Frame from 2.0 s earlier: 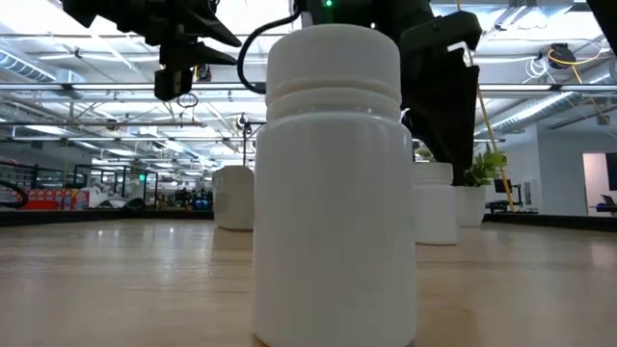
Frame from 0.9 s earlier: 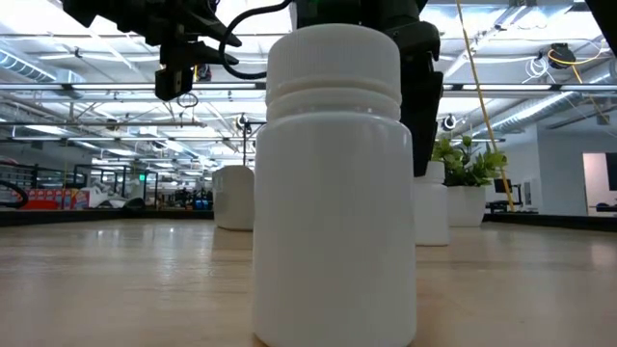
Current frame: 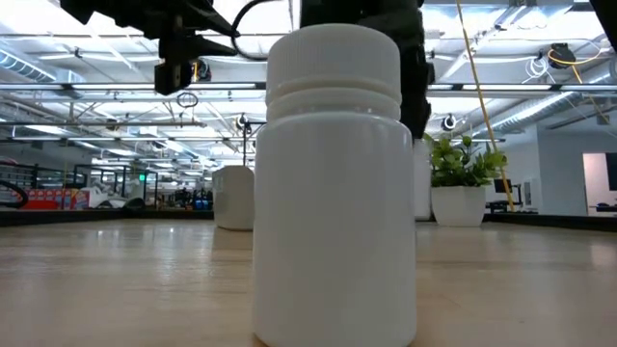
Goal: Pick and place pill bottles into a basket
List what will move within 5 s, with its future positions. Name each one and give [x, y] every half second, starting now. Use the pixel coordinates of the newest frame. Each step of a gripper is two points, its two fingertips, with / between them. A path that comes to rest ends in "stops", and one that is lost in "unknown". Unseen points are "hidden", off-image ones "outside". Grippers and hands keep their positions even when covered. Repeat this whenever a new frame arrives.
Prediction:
white pill bottle: [409, 179] hidden [270, 105] hidden hidden hidden hidden hidden hidden hidden hidden
robot's left gripper: [237, 52]/[239, 35] [216, 8]/outside [198, 6]/outside [197, 15]/outside [198, 17]/outside [198, 19]/[198, 2] [198, 19]/[198, 1] [199, 19]/[198, 2] [232, 11]/outside [287, 43]/outside [310, 80]/[338, 10]
robot's right gripper: [406, 164]/[411, 172] [302, 86]/[312, 101] [272, 96]/[282, 105] [290, 151]/[299, 157] [301, 188]/[310, 191] [299, 189]/[309, 192] [298, 189]/[308, 192] [301, 167]/[310, 172] [290, 48]/[305, 62] outside outside

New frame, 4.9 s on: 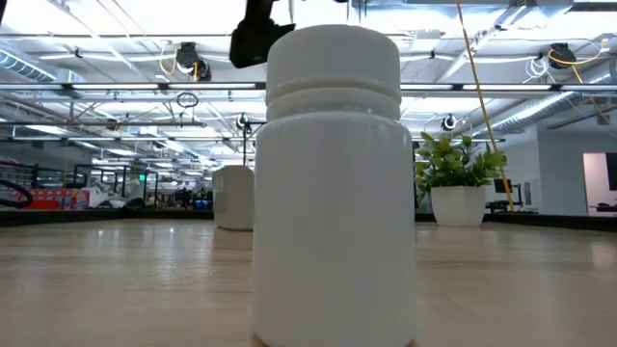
robot's left gripper: [314, 70]/[340, 0] [298, 121]/[339, 53] [296, 158]/[340, 117] [289, 172]/[334, 130] [288, 195]/[334, 157] [308, 186]/[343, 156] [315, 181]/[342, 158] [319, 174]/[347, 152] [294, 121]/[315, 104] [272, 104]/[285, 94] [269, 136]/[280, 130]

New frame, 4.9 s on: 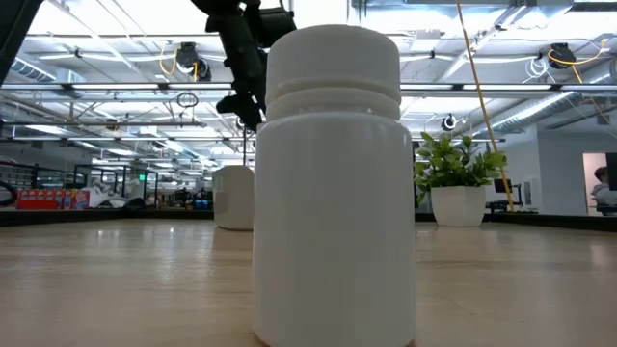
robot's left gripper: [266, 136]/[278, 129] [276, 162]/[288, 157] [285, 179]/[299, 175] [289, 172]/[297, 170] [286, 115]/[296, 106] [311, 33]/outside outside outside [285, 33]/outside [283, 59]/outside [302, 69]/outside

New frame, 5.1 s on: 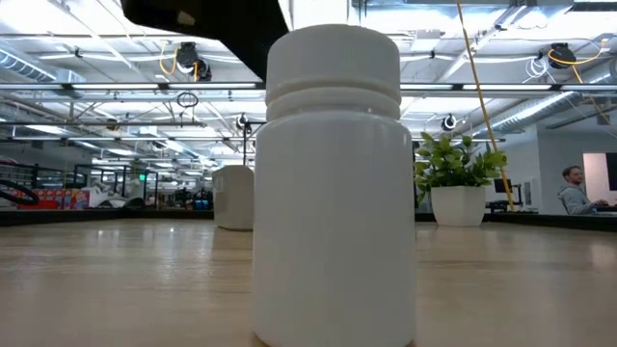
white pill bottle: [335, 191] [335, 191] [342, 189] [372, 182] [420, 176] [371, 155] [312, 126] [283, 127] [265, 148] [254, 160] hidden
robot's left gripper: [294, 89]/outside [264, 160]/[428, 22] [301, 149]/[401, 63] [310, 140]/[405, 51] [362, 118]/[476, 11] [346, 148]/[396, 117] [292, 111]/[304, 105] [273, 101]/[282, 98] [261, 131]/[271, 127] [251, 160]/[263, 155] [251, 183]/[264, 179]

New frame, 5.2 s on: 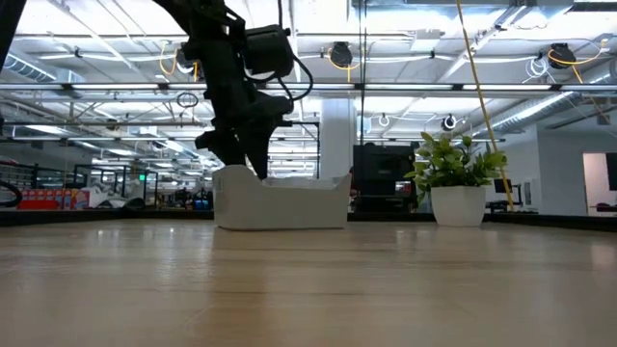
robot's left gripper: [250, 183]/[266, 178] [250, 170]/[269, 161] outside [169, 108]/[159, 71] [155, 78]/[120, 40] [163, 25]/outside [152, 44]/[121, 12] [149, 53]/[122, 26] [140, 49]/[105, 18] stops
robot's right gripper: outside outside outside [508, 56]/[495, 89] [497, 77]/[483, 104] [497, 62]/[483, 86] [510, 65]/[495, 85] [520, 58]/[505, 76] [531, 67]/[506, 89] [524, 72]/[501, 90] [524, 71]/[501, 89]

